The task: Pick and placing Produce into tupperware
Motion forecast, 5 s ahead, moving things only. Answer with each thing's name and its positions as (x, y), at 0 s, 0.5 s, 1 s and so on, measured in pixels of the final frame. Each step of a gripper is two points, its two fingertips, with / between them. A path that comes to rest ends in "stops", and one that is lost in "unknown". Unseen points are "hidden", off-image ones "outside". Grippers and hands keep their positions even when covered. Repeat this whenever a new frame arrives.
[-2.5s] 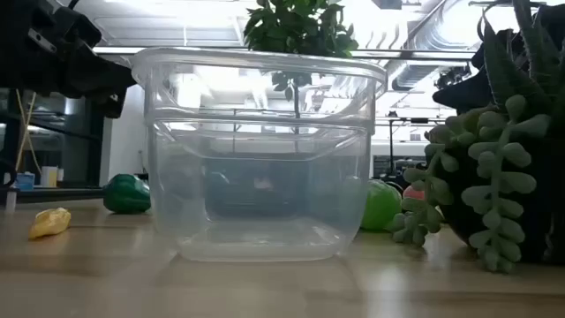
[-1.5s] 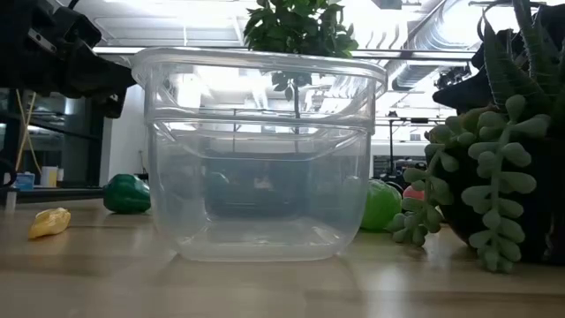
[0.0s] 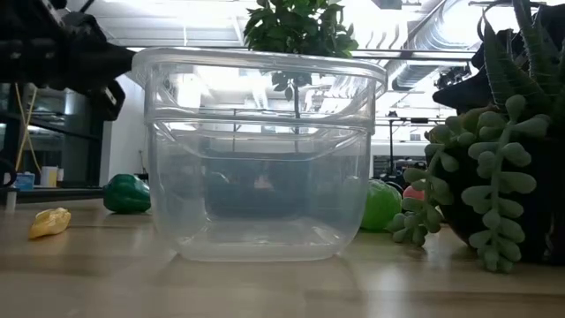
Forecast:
robot's left gripper: (146, 46)/(146, 46) (148, 48)/(148, 48) (151, 50)/(151, 50) (155, 57)/(155, 57) (158, 75)/(158, 75) (156, 72)/(156, 71) (153, 72)/(153, 72) stops
robot's right gripper: (433, 99)/(433, 99) (433, 100)/(433, 100) (432, 98)/(432, 98) (424, 98)/(424, 98) (435, 53)/(435, 53) (412, 59)/(417, 67) (403, 108)/(416, 115) (408, 148)/(421, 151) (405, 158)/(418, 160) (402, 159)/(418, 161) (395, 158)/(413, 161)

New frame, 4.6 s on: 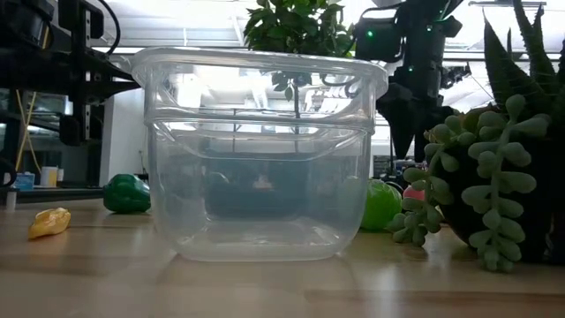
robot's right gripper: (400, 159)/(418, 161) (396, 160)/(413, 163) (403, 181)/(420, 182) (403, 183)/(420, 184) (405, 188)/(421, 189) (403, 195)/(420, 196) (407, 195)/(420, 196) (409, 196)/(419, 196) (419, 194)/(428, 194) (416, 183)/(425, 185) (411, 179)/(419, 183)

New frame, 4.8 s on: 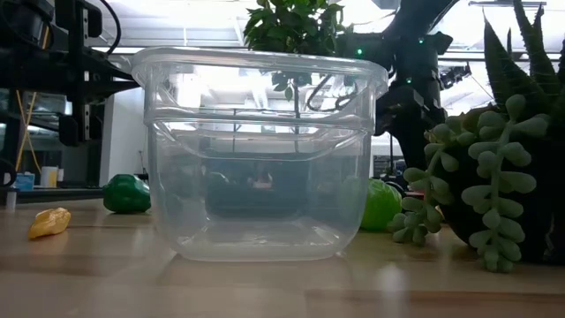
red peach: hidden (398, 160) (348, 91) (299, 12) (290, 16) (284, 31) (283, 63) (282, 95) (272, 76) (258, 99) (265, 117)
robot's left gripper: (147, 70)/(147, 70) (147, 70)/(147, 70) (147, 70)/(147, 70) (141, 62)/(141, 61) (134, 53)/(134, 52) stops
robot's right gripper: (416, 180)/(424, 183) (389, 157)/(397, 163) (340, 90)/(345, 102) (291, 1)/(295, 27) outside/(281, 24) (273, 31)/(279, 57) (274, 83)/(281, 105) (276, 93)/(281, 113) (268, 72)/(272, 90) (255, 102)/(257, 114) (265, 117)/(265, 128)

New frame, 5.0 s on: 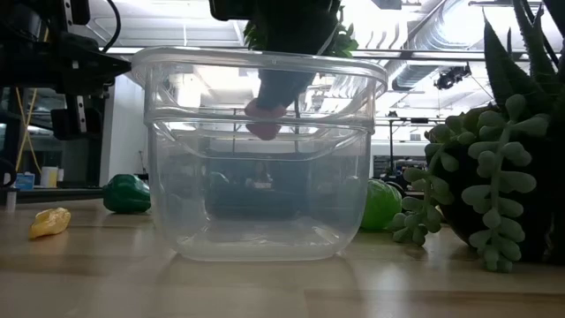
red peach: (265, 117) (270, 128) (255, 204) (209, 207) stops
robot's left gripper: (132, 53)/(132, 53) (132, 53)/(132, 53) (132, 53)/(132, 52) (132, 53)/(132, 53) (132, 53)/(132, 53) (135, 35)/(135, 35) outside outside outside outside outside
robot's right gripper: (265, 117)/(265, 128) (272, 130)/(270, 141) (270, 128)/(268, 141) (269, 122)/(268, 134) (289, 73)/(288, 84) (323, 4)/(323, 18) outside (408, 50)/(412, 64) (430, 86)/(429, 99) (460, 123)/(448, 131) (463, 104)/(437, 119)

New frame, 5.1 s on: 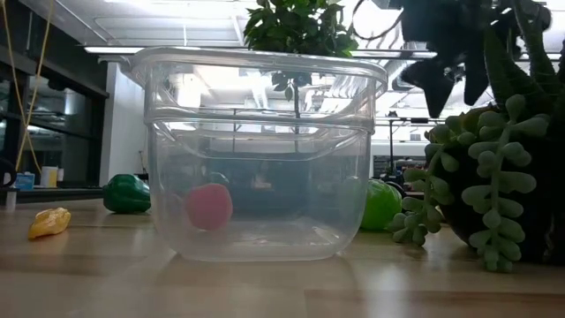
robot's right gripper: (467, 105)/(435, 117) (475, 133)/(432, 138) (483, 161)/(427, 165) (484, 184)/(429, 186) (483, 194)/(428, 194) (474, 194)/(428, 193) (481, 194)/(432, 194) (492, 209)/(442, 208) (490, 209)/(441, 208) (485, 209)/(445, 208) (465, 197)/(429, 197)

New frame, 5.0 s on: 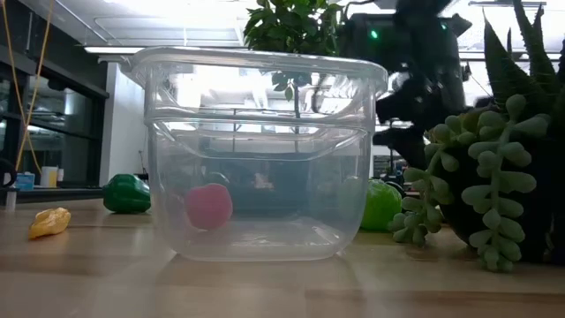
light green pear: hidden (398, 142) (356, 98) (320, 34) (305, 0) hidden hidden hidden hidden (253, 40) (256, 68)
robot's right gripper: (465, 197)/(429, 197) (416, 154)/(389, 158) (367, 109)/(351, 118) (323, 36)/(315, 56) outside/(292, 8) outside outside outside outside (251, 18)/(250, 61) (247, 84)/(257, 117)

